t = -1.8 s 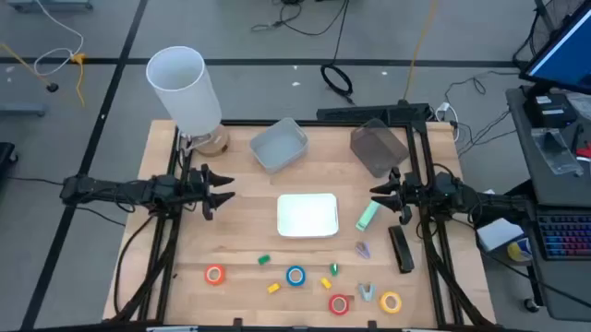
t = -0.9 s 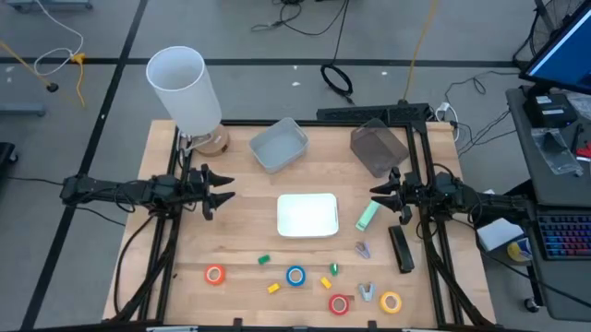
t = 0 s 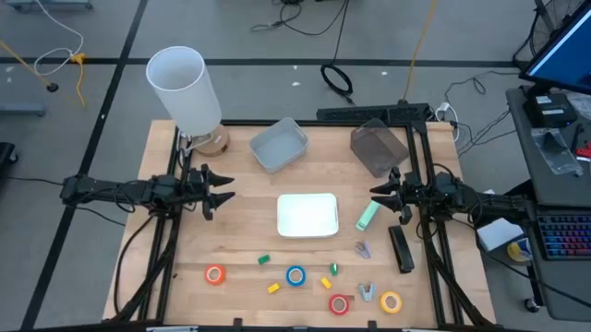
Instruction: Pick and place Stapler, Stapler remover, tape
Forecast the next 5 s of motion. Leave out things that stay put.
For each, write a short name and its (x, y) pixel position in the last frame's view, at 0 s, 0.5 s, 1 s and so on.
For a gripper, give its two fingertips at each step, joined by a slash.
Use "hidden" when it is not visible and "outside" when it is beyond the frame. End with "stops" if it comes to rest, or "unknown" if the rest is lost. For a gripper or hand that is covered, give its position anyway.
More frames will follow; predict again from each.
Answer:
robot's right gripper: (368, 201)/(367, 194) (368, 201)/(367, 194) (369, 200)/(368, 194) (372, 196)/(370, 190) (383, 189)/(379, 184) (402, 175)/(396, 171) (375, 199)/(373, 198) (389, 238)/(392, 240) (386, 238)/(386, 238) (410, 240)/(410, 240) (418, 249)/(418, 249)

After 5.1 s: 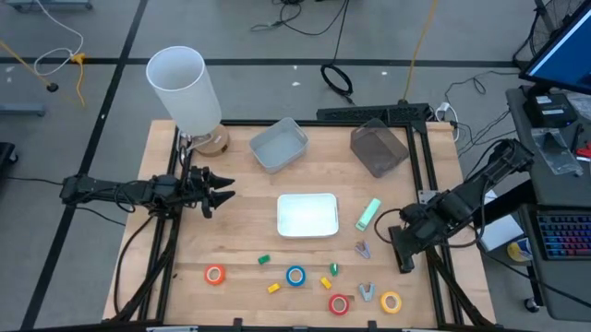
black stapler: (401, 249) (401, 249) (401, 249) (401, 249) (400, 250) (399, 251) (396, 252) (389, 252) (366, 234) (343, 210) (330, 187)
robot's left gripper: (235, 182)/(236, 192) (235, 182)/(236, 192) (235, 182)/(236, 192) (235, 182)/(236, 192) (235, 182)/(236, 192) (235, 181)/(236, 191) (234, 178)/(233, 186) (229, 170)/(227, 177) (227, 166)/(224, 174) (241, 166)/(240, 177) (268, 178)/(269, 193)
robot's right gripper: (417, 249)/(417, 249) (417, 249)/(418, 248) (411, 261)/(422, 255) (402, 263)/(418, 256) (394, 267)/(408, 263) (399, 267)/(408, 265) (400, 267)/(406, 266) (397, 271)/(402, 269) (368, 252)/(372, 250) (341, 229)/(344, 226) (328, 206)/(330, 203)

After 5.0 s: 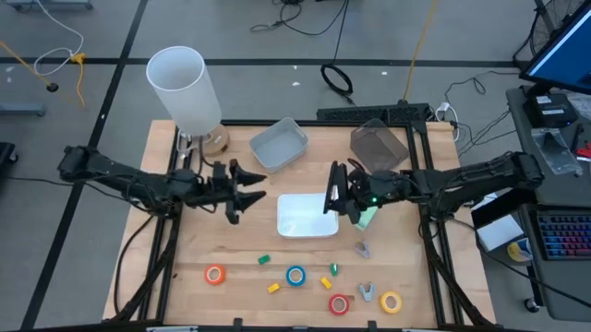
black stapler: (330, 187) (309, 190) (298, 189) (298, 189) (299, 190) (300, 192) (302, 195) (306, 199) (310, 203) (312, 207) (310, 209)
robot's left gripper: (268, 178)/(269, 193) (284, 186)/(287, 203) (284, 183)/(288, 200) (282, 177)/(287, 194) (280, 174)/(286, 192) (285, 170)/(292, 188) (293, 175)/(299, 194) (301, 176)/(306, 194) (307, 192)/(311, 209) (312, 195)/(314, 212) (313, 197)/(315, 214)
robot's right gripper: (328, 206)/(330, 203) (314, 205)/(316, 199) (304, 204)/(306, 198) (303, 205)/(305, 199) (304, 204)/(307, 197) (305, 205)/(307, 198) (309, 204)/(311, 198) (326, 216)/(328, 209) (335, 218)/(336, 211) (335, 223)/(336, 216) (331, 225)/(331, 218)

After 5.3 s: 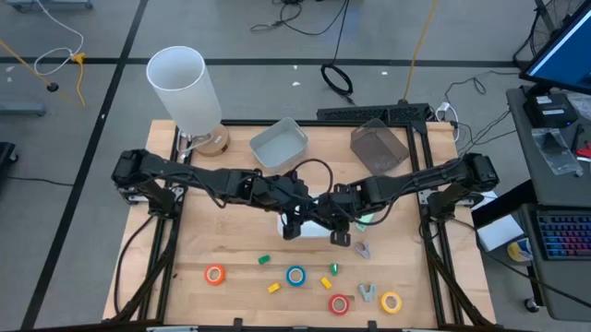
black stapler: (308, 210) (307, 211) (308, 211) (308, 213) (307, 215) (306, 207) (296, 180) (279, 145) (278, 137) (273, 137) (271, 138)
robot's left gripper: (314, 200)/(316, 217) (311, 200)/(312, 216) (309, 197)/(312, 213) (311, 196)/(313, 213) (309, 204)/(309, 214) (306, 198)/(307, 207) (286, 164)/(290, 173) (270, 130)/(276, 137) stops
robot's right gripper: (329, 225)/(329, 218) (327, 226)/(328, 219) (328, 227)/(328, 220) (324, 229)/(324, 222) (322, 229)/(323, 222) (323, 232)/(325, 219) (336, 236)/(338, 222) (342, 229)/(345, 216) (350, 205)/(354, 192) (355, 199)/(358, 186) (355, 199)/(358, 186)

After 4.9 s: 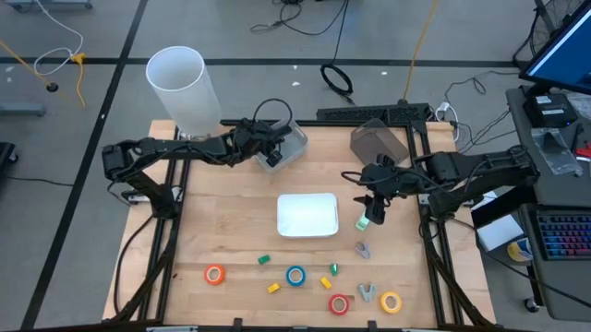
black stapler: (272, 137) (265, 140) (264, 141) (262, 142) (261, 142) (260, 140) (261, 141) (261, 142) (262, 143) (263, 144) (267, 142)
robot's left gripper: (269, 132)/(275, 138) (264, 134)/(270, 140) (260, 132)/(270, 143) (261, 137)/(266, 143) (263, 136)/(266, 140) (261, 128)/(269, 135) (257, 128)/(270, 140) (258, 130)/(271, 143) (257, 137)/(268, 149) (261, 138)/(267, 145) (264, 135)/(269, 140)

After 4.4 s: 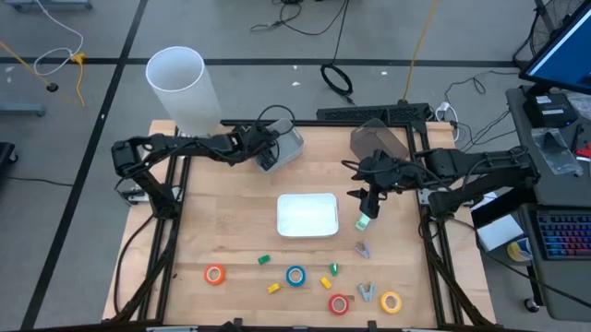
robot's left gripper: (259, 137)/(268, 147) (262, 138)/(267, 144) (267, 129)/(273, 134) (270, 133)/(276, 139) (270, 134)/(277, 142) (274, 119)/(284, 130) (278, 148)/(284, 161) (279, 162)/(286, 174) (279, 172)/(287, 182) stops
robot's right gripper: (348, 193)/(352, 180) (348, 192)/(352, 179) (348, 192)/(352, 179) (348, 192)/(352, 179) (348, 192)/(352, 179) (350, 192)/(354, 180) (369, 193)/(378, 184) (377, 191)/(381, 178) (383, 202)/(378, 189) (377, 208)/(370, 198) (376, 215)/(369, 205)

